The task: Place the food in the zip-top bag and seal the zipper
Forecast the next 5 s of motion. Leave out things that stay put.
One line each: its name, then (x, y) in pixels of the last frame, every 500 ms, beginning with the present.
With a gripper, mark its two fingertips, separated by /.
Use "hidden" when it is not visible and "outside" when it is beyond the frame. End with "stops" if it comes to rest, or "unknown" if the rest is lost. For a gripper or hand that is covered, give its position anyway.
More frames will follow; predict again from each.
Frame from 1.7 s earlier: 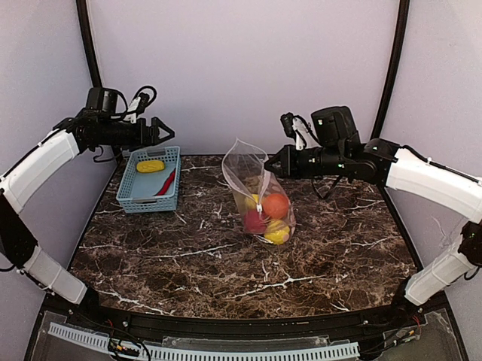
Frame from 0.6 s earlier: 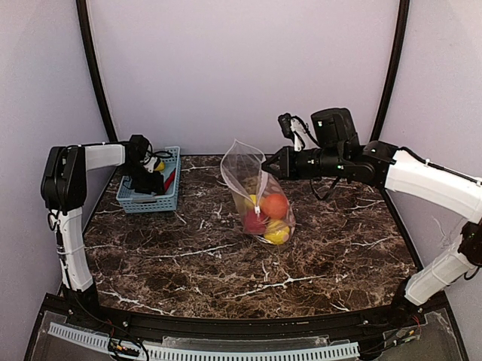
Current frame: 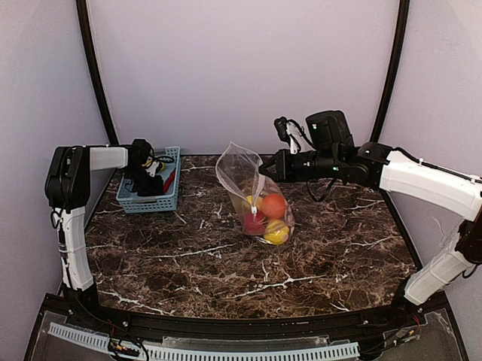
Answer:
red chili pepper: (166, 184) (158, 178) (150, 162) (169, 129) (208, 113) (233, 127) (237, 161) (236, 202) stops
yellow corn cob: (151, 165) (143, 170) (139, 172) (139, 172) (139, 172) hidden hidden hidden (139, 172) hidden hidden
left gripper: (160, 193)/(164, 190) (156, 184)/(160, 181) (151, 169)/(155, 166) (173, 146)/(174, 143) (215, 139)/(214, 135) (240, 155)/(239, 150) (243, 165)/(239, 159) (238, 159)/(231, 151) (213, 152)/(212, 147) (214, 169)/(214, 166) (221, 168)/(221, 166)
right gripper: (258, 171)/(258, 168) (258, 171)/(258, 169) (258, 171)/(258, 169) (255, 174)/(255, 171) (253, 174)/(253, 172) (253, 170)/(253, 168) (253, 166)/(253, 164) (253, 165)/(253, 163) (253, 165)/(253, 163) (254, 165)/(254, 163) (259, 159)/(259, 157)

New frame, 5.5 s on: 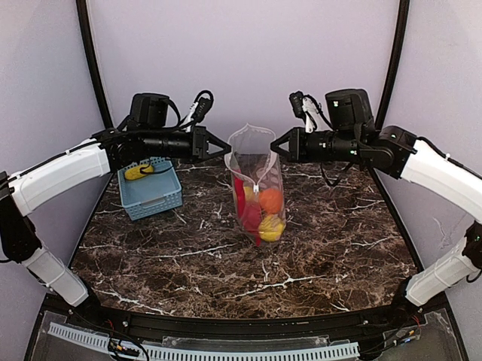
clear zip-top bag: (256, 186) (255, 194) (255, 196) stops
yellow corn cob: (139, 172) (139, 172) (139, 172) (139, 172) (139, 172) (141, 175) (146, 180) (148, 182) (148, 182) (151, 185) (152, 187)
round orange fruit: (270, 201) (270, 208) stops
red apple: (252, 217) (251, 223) stops
oblong yellow fruit: (252, 196) (252, 204) (255, 207) stops
left gripper: (230, 150)/(230, 147) (225, 158)/(224, 153) (178, 147)/(177, 142) (155, 159)/(156, 154) (150, 166)/(153, 161) (152, 169)/(156, 164) (157, 169)/(160, 164) (153, 169)/(157, 163) (147, 178)/(155, 172) (147, 183)/(160, 179) (147, 187)/(161, 183)
right gripper: (270, 147)/(270, 144) (268, 156)/(268, 154) (264, 159)/(264, 156) (262, 162)/(262, 159) (260, 164)/(260, 162) (260, 169)/(260, 167) stops

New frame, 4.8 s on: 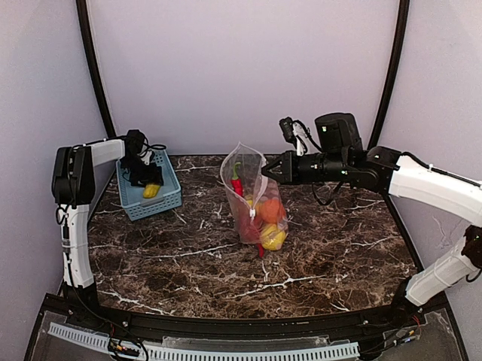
yellow corn cob: (152, 187) (151, 187) (148, 175) (187, 149) (219, 143) (237, 170) (243, 204) (244, 226) (243, 223) stops
left gripper: (147, 187)/(163, 183) (146, 187)/(158, 184) (145, 177)/(154, 173) (190, 151)/(190, 147) (226, 140)/(220, 136) (246, 155)/(238, 151) (253, 160)/(243, 155) (248, 167)/(240, 161) (231, 184)/(228, 179) (236, 201)/(235, 197) (238, 197)/(237, 194)
right gripper: (261, 171)/(261, 169) (261, 171)/(261, 169) (261, 171)/(261, 169) (259, 171)/(259, 169) (257, 170)/(257, 168) (256, 169)/(256, 167) (257, 168)/(257, 165) (256, 163)/(256, 161) (251, 155)/(251, 153) (243, 156)/(243, 153) (241, 155)/(241, 153)

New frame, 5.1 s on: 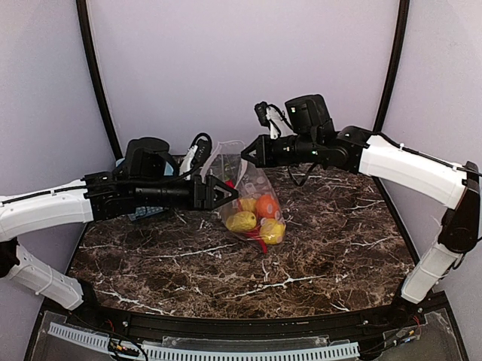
clear zip-top bag: (247, 195) (261, 203) (274, 212) (275, 219) (270, 218) (270, 218) (268, 221) (266, 225) stops
red chili pepper: (245, 211) (254, 216) (263, 221) (264, 226) (261, 227) (261, 226) (259, 228) stops
yellow corn cob: (241, 222) (249, 228) (258, 235) (260, 242) (259, 245) (259, 245) (258, 247) (256, 250) stops
round orange fruit: (267, 206) (276, 222) (286, 238) (290, 247) (288, 247) (288, 247) (287, 249) (285, 251) stops
yellow lemon: (272, 231) (269, 243) (266, 255) (264, 262) (263, 263) (263, 263) (261, 265) (259, 267) stops
red apple: (252, 226) (260, 230) (268, 234) (270, 237) (267, 238) (267, 238) (265, 240) (263, 242) stops
oblong yellow fruit: (250, 205) (264, 213) (278, 221) (284, 227) (282, 227) (282, 227) (280, 229) (278, 230) stops
left gripper: (238, 196)/(238, 193) (246, 192)/(246, 190) (254, 189)/(254, 186) (248, 197)/(248, 193) (234, 210)/(231, 191) (230, 213)/(228, 199) (229, 210)/(228, 202) (228, 207)/(228, 204) (228, 208)/(228, 206) (229, 208)/(229, 206) (227, 205)/(227, 202)
right gripper: (241, 155)/(241, 153) (262, 150)/(262, 147) (283, 146)/(283, 141) (264, 180)/(269, 168) (245, 210)/(252, 193) (246, 208)/(252, 192) (239, 203)/(243, 187) (233, 198)/(235, 182) (227, 199)/(228, 187) (225, 199)/(225, 194) (227, 195)/(227, 192)

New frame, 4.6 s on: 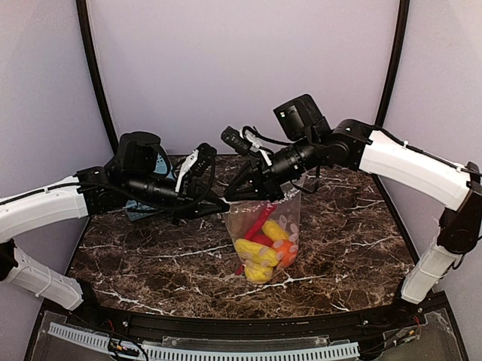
clear zip-top bag: (266, 226) (264, 226) (262, 226) (260, 224) (254, 224) (250, 223) (241, 220) (232, 216) (225, 212) stops
red chili pepper: (256, 229) (255, 229) (255, 229) (256, 226) (254, 226) (251, 227) (247, 226) (239, 223) (232, 220) stops
yellow corn cob: (256, 253) (254, 251) (250, 250) (241, 247) (237, 243) (233, 241) (226, 239) (217, 235) (210, 232) stops
round orange fruit: (284, 253) (283, 253) (279, 255) (268, 260) (260, 262) (253, 264) (245, 263) (235, 260) (227, 257) stops
yellow lemon: (258, 270) (256, 270) (250, 268) (238, 263) (232, 259) (227, 257) (221, 257) (213, 254) (206, 251) stops
red apple: (262, 244) (261, 244) (259, 243) (256, 241) (254, 241) (252, 242) (246, 241) (237, 239) (230, 237) stops
oblong yellow fruit: (276, 232) (275, 232) (274, 234) (276, 242) (276, 248) (273, 253) (267, 253) (258, 252) (250, 250) stops
left gripper: (229, 208)/(229, 206) (227, 203)/(227, 201) (224, 198)/(224, 195) (218, 190)/(218, 188) (213, 183)/(213, 181) (207, 179)/(207, 177) (198, 175)/(198, 173) (189, 170)/(189, 168) (183, 168)/(183, 165) (184, 169)/(183, 165) (190, 171)/(187, 165)
right gripper: (224, 199)/(224, 196) (228, 194)/(228, 191) (233, 190)/(233, 187) (239, 186)/(239, 183) (245, 185)/(245, 182) (251, 184)/(251, 181) (257, 184)/(257, 181) (262, 183)/(262, 180) (267, 182)/(267, 179) (267, 186)/(271, 179) (265, 191)/(275, 178)

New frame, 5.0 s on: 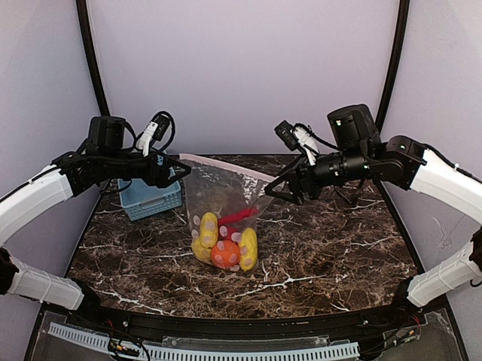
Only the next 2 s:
left gripper: (191, 171)/(187, 165) (178, 165)/(179, 159) (140, 164)/(140, 159) (109, 189)/(108, 178) (117, 209)/(114, 199)
right gripper: (265, 192)/(275, 178) (278, 171)/(278, 164) (315, 164)/(314, 158) (357, 184)/(354, 168) (356, 211)/(355, 193)

